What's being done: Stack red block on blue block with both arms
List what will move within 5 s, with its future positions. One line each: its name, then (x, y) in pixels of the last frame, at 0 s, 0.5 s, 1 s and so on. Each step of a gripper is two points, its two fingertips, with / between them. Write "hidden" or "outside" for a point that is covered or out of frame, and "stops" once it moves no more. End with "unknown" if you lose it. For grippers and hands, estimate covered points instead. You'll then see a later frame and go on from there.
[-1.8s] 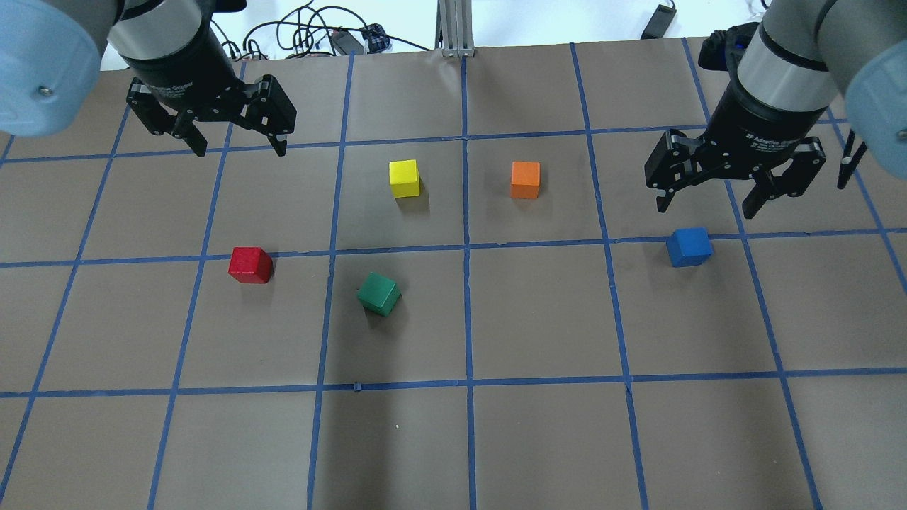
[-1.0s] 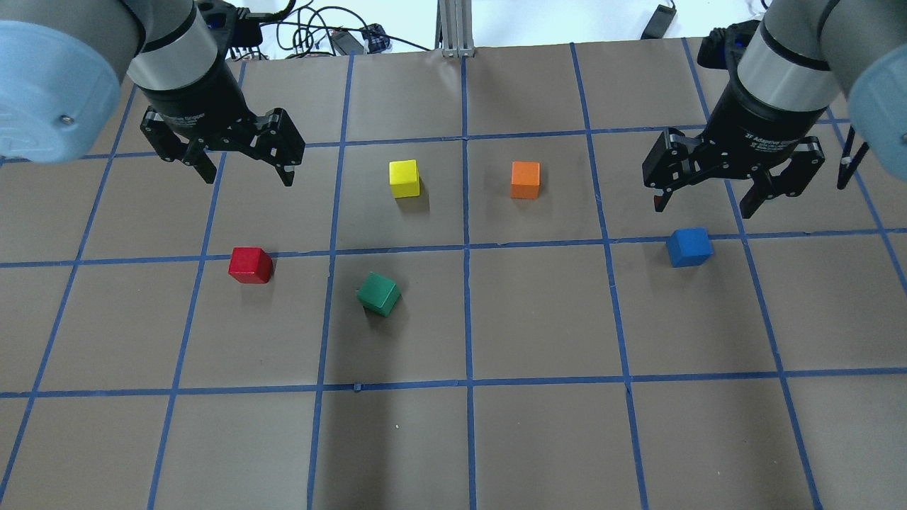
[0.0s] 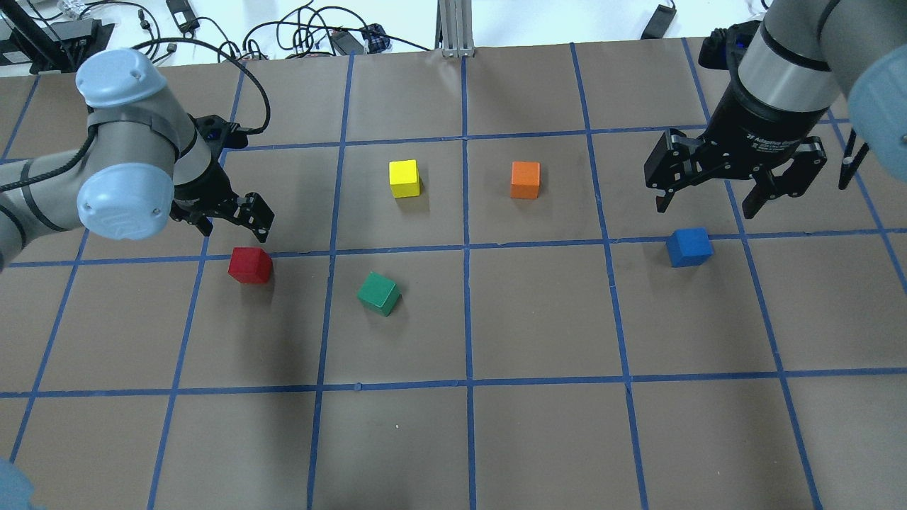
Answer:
red block: (251, 265) (251, 265) (249, 260) (264, 243) (362, 219) (442, 222) (468, 239) stops
robot's left gripper: (212, 232)/(263, 237) (223, 252)/(271, 256) (232, 256)/(272, 260) (240, 231)/(268, 234) (333, 195)/(363, 196) (436, 216)/(467, 215) (454, 235)/(483, 234) (439, 224)/(490, 221) (370, 181)/(427, 184) (237, 163)/(303, 171) (215, 153)/(285, 163)
robot's right gripper: (662, 207)/(741, 213) (663, 208)/(742, 214) (662, 209)/(742, 215) (662, 210)/(741, 216) (662, 209)/(742, 215) (662, 207)/(741, 213) (662, 198)/(740, 203) (661, 198)/(738, 203) (649, 198)/(722, 205) (611, 187)/(679, 191) (541, 190)/(602, 187)

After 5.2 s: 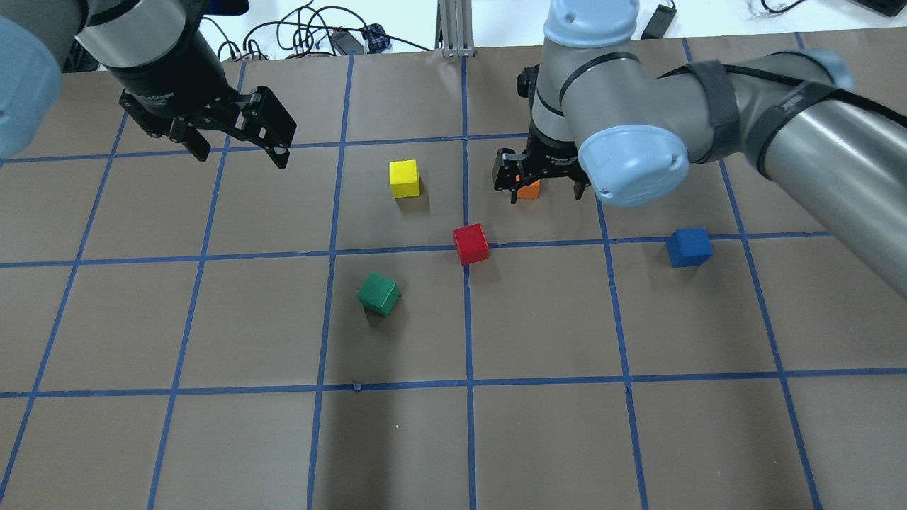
red block: (471, 244) (471, 244) (471, 244) (471, 244) (473, 245) (475, 236) (539, 210) (623, 194) (695, 203) (718, 217) (711, 229)
robot's left gripper: (210, 155)/(283, 161) (182, 158)/(259, 160) (191, 158)/(268, 155) (195, 157)/(271, 153) stops
robot's right gripper: (517, 198)/(576, 195) (467, 222)/(520, 218) (455, 238)/(506, 232) (450, 250)/(499, 243) (454, 254)/(495, 248) (460, 247)/(490, 242) (505, 222)/(538, 220) (608, 198)/(646, 197) (690, 206)/(728, 204) (714, 222)/(749, 219) (701, 238)/(734, 231)

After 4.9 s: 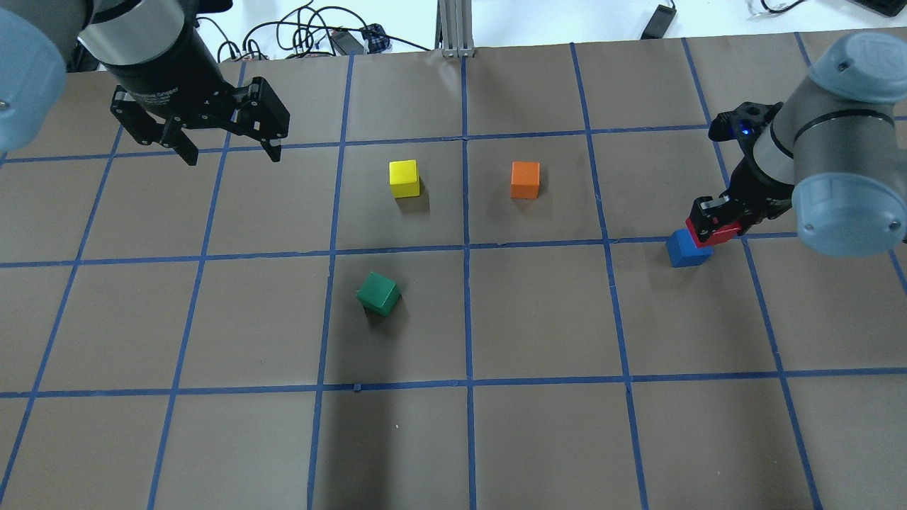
robot's right gripper: (703, 235)/(736, 229) (696, 241)/(728, 235) (693, 241)/(725, 238) (692, 241)/(724, 238) (691, 243)/(723, 239) (686, 242)/(731, 237) (689, 234)/(744, 227) (713, 194)/(779, 194) (656, 185)/(730, 188) (639, 186)/(715, 188) (645, 187)/(722, 189)

